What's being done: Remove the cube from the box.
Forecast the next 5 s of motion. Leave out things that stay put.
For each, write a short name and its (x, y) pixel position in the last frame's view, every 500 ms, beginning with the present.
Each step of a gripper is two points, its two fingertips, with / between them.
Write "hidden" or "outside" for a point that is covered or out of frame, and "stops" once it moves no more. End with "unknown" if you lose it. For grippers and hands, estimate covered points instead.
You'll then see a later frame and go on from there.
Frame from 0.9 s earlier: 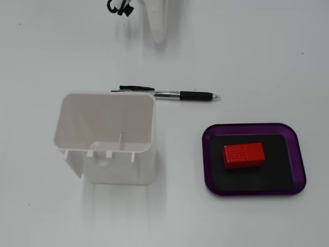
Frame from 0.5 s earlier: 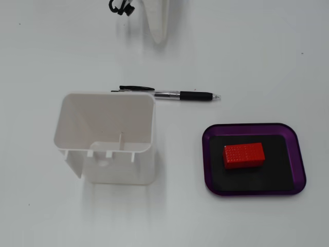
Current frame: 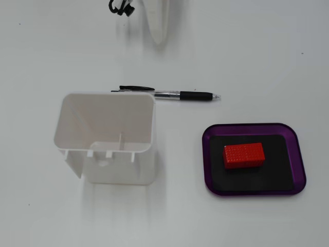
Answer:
red rectangular block: (244, 156) (244, 156) (244, 156) (244, 156) (244, 156) (244, 156) (244, 155) (244, 154) (244, 152) (237, 82) (220, 43)
white robot gripper: (158, 44)/(161, 41) outside (211, 81)/(209, 72) (235, 134)/(232, 119) (246, 163)/(243, 142) (250, 173)/(245, 146) (250, 176)/(245, 147) (248, 172)/(245, 147) (245, 168)/(244, 147) (238, 99)/(236, 78) (222, 59)/(219, 40)

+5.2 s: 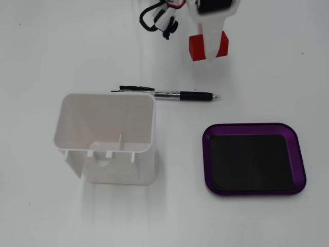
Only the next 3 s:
red rectangular block: (208, 46) (199, 56) (198, 60) (198, 63) stops
white robot gripper: (211, 61)/(208, 42) (200, 69)/(198, 51) outside outside (153, 35)/(155, 32) (154, 41)/(157, 38) (154, 40)/(157, 38)

